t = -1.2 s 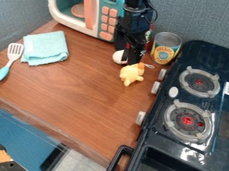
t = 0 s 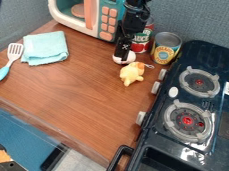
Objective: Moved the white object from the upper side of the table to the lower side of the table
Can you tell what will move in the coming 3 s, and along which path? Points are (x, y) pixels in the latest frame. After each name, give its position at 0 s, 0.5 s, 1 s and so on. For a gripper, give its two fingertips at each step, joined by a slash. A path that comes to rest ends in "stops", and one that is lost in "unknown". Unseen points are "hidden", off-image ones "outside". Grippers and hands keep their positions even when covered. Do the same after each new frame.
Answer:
white egg-shaped toy: (124, 57) (125, 57) (125, 57) (122, 53) (114, 54) (103, 61) (93, 77)
black robot gripper: (121, 60)/(120, 48) (122, 65)/(124, 53) (121, 66)/(124, 56) (118, 62)/(121, 53) (110, 64)/(113, 55) (99, 73)/(103, 62) (86, 90)/(92, 78)

